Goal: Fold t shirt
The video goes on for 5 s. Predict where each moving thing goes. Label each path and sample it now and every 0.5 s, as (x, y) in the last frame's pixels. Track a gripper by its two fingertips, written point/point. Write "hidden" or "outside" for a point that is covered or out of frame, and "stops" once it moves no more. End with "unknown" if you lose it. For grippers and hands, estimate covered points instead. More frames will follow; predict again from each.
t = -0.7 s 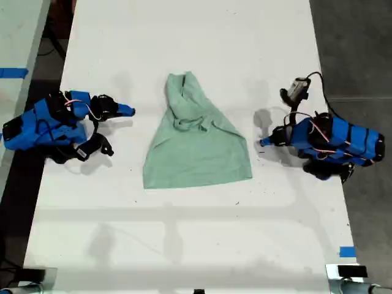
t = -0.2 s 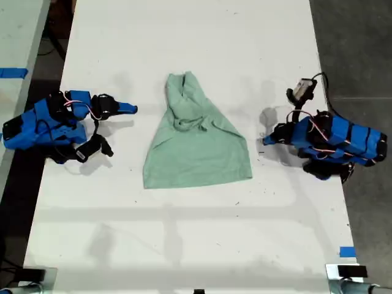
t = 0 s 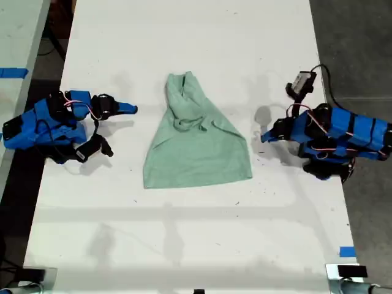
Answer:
robot's left gripper: (137, 111)/(137, 111) (137, 111)/(137, 111) (137, 111)/(137, 111) (137, 111)/(137, 111) (137, 111)/(137, 111) (137, 111)/(137, 111) (136, 111)/(136, 111) (136, 115)/(138, 113) (137, 123)/(139, 122) stops
robot's right gripper: (269, 141)/(265, 140) (253, 148)/(244, 147) (250, 147)/(250, 147) (231, 128)/(230, 128) (197, 141)/(183, 145) (220, 125)/(210, 127) (257, 149)/(252, 150) (262, 156)/(257, 158) (262, 158)/(260, 161) stops

